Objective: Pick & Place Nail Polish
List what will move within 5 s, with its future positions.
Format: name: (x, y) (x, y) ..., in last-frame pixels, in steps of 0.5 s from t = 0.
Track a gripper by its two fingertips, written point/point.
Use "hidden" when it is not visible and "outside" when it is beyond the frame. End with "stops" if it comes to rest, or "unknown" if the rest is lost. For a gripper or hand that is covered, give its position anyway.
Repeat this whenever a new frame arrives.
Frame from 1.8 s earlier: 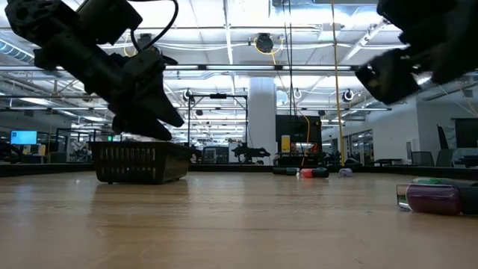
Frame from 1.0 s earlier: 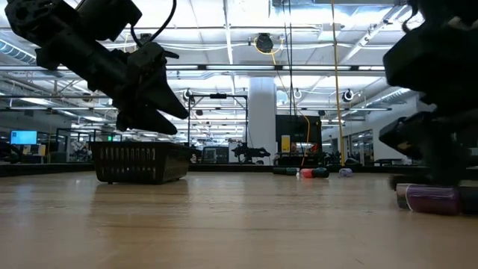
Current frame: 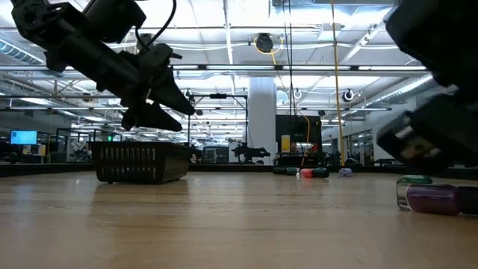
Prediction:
bright green nail polish bottle: (415, 183) (415, 183) (415, 183) (415, 183) (415, 183) (412, 183) (336, 121) (296, 106) (296, 109) (290, 98) (289, 95)
dark purple nail polish bottle: (446, 200) (381, 195) (315, 190) (285, 188) stops
robot's left gripper: (184, 129)/(195, 113) (184, 130)/(195, 114) (184, 130)/(195, 115) (184, 130)/(194, 115) (184, 129)/(194, 115) (184, 129)/(194, 115) (185, 128)/(196, 113) (220, 103)/(231, 78) (280, 99)/(295, 75) (283, 109)/(300, 88) (286, 107)/(301, 86)
robot's right gripper: outside (434, 183)/(381, 189) (385, 149)/(349, 150) (429, 167)/(395, 163) (437, 193)/(402, 187) (430, 194)/(422, 193) (346, 132)/(342, 130) (296, 110)/(295, 107) (295, 110)/(294, 107) (291, 100)/(290, 96) (290, 98)/(289, 95)

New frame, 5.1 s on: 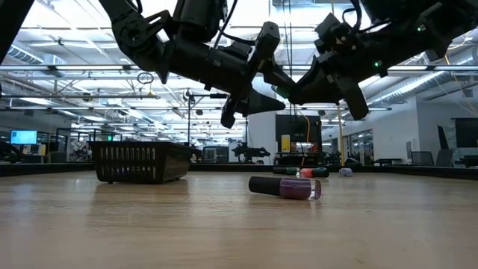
bright green nail polish bottle: (289, 95) (281, 88) (261, 83) (197, 92) (155, 132) (149, 153) hidden hidden hidden hidden hidden
robot's left gripper: (288, 105)/(299, 88) (292, 96)/(295, 92) (268, 85)/(271, 82) (196, 87)/(200, 86) (153, 137)/(157, 136) (155, 151)/(162, 149) (152, 154)/(167, 151) (151, 155)/(178, 150) (176, 136)/(199, 127) (227, 80)/(223, 57) (277, 126)/(262, 111)
robot's right gripper: (290, 98)/(289, 95) (291, 99)/(290, 95) (296, 98)/(298, 88) (316, 78)/(318, 74) (317, 75)/(321, 73) (318, 76)/(321, 73) (318, 76)/(321, 74) (318, 77)/(321, 74) (320, 60)/(312, 68) (315, 55)/(305, 61) (315, 56)/(305, 62)

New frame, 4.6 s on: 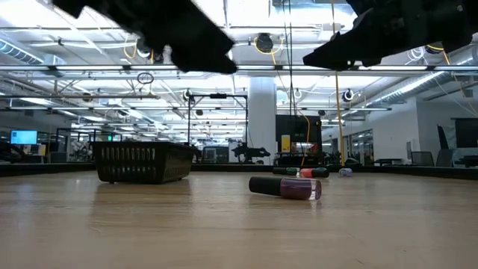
dark purple nail polish bottle: (285, 188) (286, 188) (287, 188) (286, 187) (281, 184) (275, 118) (270, 69) (272, 66) stops
robot's left gripper: (238, 69)/(233, 47) (284, 136)/(267, 123) (275, 179)/(261, 180) (272, 203)/(264, 207) (271, 188)/(269, 189) (264, 73)/(264, 76) (268, 72)/(268, 75) (273, 61)/(273, 64) (273, 61)/(274, 64) (273, 60)/(275, 63) (270, 69)/(270, 72)
robot's right gripper: (315, 54)/(305, 60) (316, 57)/(306, 62) (316, 57)/(306, 62) (316, 57)/(306, 63) (316, 58)/(306, 63) (303, 67)/(301, 78) (277, 54)/(275, 74) (271, 52)/(269, 69) (272, 57)/(270, 63) stops

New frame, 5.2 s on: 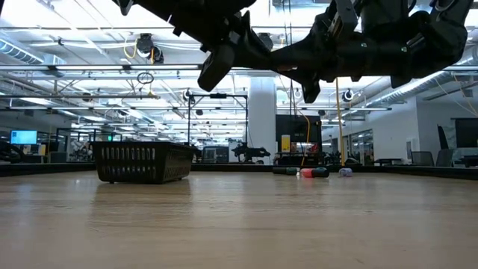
dark purple nail polish bottle: (273, 61) (280, 46) (283, 39) (281, 43) (279, 46) (279, 46) (255, 48) (191, 87) (151, 132) hidden hidden
robot's left gripper: (268, 67)/(268, 71) (269, 59)/(270, 66) (251, 65)/(254, 72) (263, 40)/(267, 32) (270, 50)/(275, 41) (272, 44)/(273, 42) (248, 44)/(250, 42) (180, 80)/(181, 80) (143, 127)/(146, 127) (154, 135)/(160, 134) (154, 136)/(163, 135)
robot's right gripper: (271, 55)/(270, 61) (273, 43)/(271, 49) (278, 29)/(274, 36) (275, 38)/(272, 44) (275, 40)/(273, 46) (275, 38)/(271, 48) (280, 45)/(272, 63) (294, 50)/(286, 66) (294, 50)/(286, 67) (295, 55)/(287, 71) (314, 124)/(322, 126)

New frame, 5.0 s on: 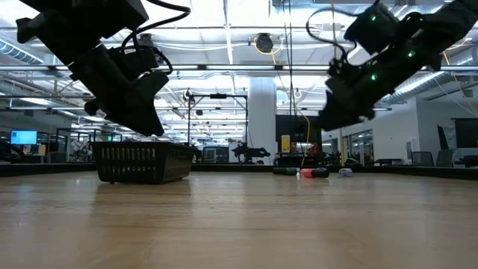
lavender nail polish bottle: (346, 173) (346, 173) (347, 172) (359, 173) (359, 174) (356, 174) (351, 172) (328, 134) (313, 106) (311, 100) (309, 97)
robot's left gripper: (154, 136)/(163, 135) (155, 137)/(164, 136) (160, 135)/(168, 133) (159, 136)/(168, 135) (160, 136)/(168, 135) (161, 135)/(170, 133) (162, 134)/(171, 133) (197, 107)/(206, 100) (251, 88)/(256, 74) (298, 105)/(309, 74) (316, 99)/(331, 74)
robot's right gripper: (314, 124)/(322, 126) (338, 151)/(349, 150) (341, 167)/(350, 165) (344, 160)/(348, 159) (370, 161)/(368, 160) (373, 183)/(369, 179) (372, 183)/(371, 182) (329, 133)/(328, 131) (316, 103)/(315, 101) stops

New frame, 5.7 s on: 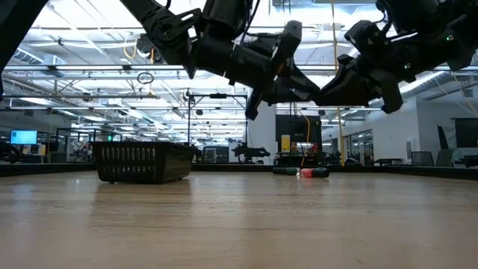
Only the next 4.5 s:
lavender nail polish bottle: (307, 95) (263, 64) (181, 96) (160, 120) hidden hidden hidden hidden hidden hidden
coral pink nail polish bottle: (314, 173) (314, 173) (314, 173) (314, 173) (314, 173) (314, 173) (313, 173) (311, 173) (306, 173) (288, 132)
robot's left gripper: (317, 92)/(320, 88) (274, 57)/(277, 55) (182, 98)/(185, 97) (163, 126)/(167, 124) (161, 136)/(166, 131) (185, 98)/(191, 91) (196, 80)/(203, 74) (196, 87)/(203, 81) (195, 89)/(202, 83) (205, 98)/(211, 85)
robot's right gripper: (316, 103)/(314, 100) (316, 98)/(316, 93) (316, 95)/(316, 91) (315, 95)/(315, 91) (315, 96)/(316, 92) (316, 130)/(320, 130) (318, 169)/(322, 166) (319, 182)/(322, 180) (321, 184)/(321, 183) (293, 135)/(293, 133)

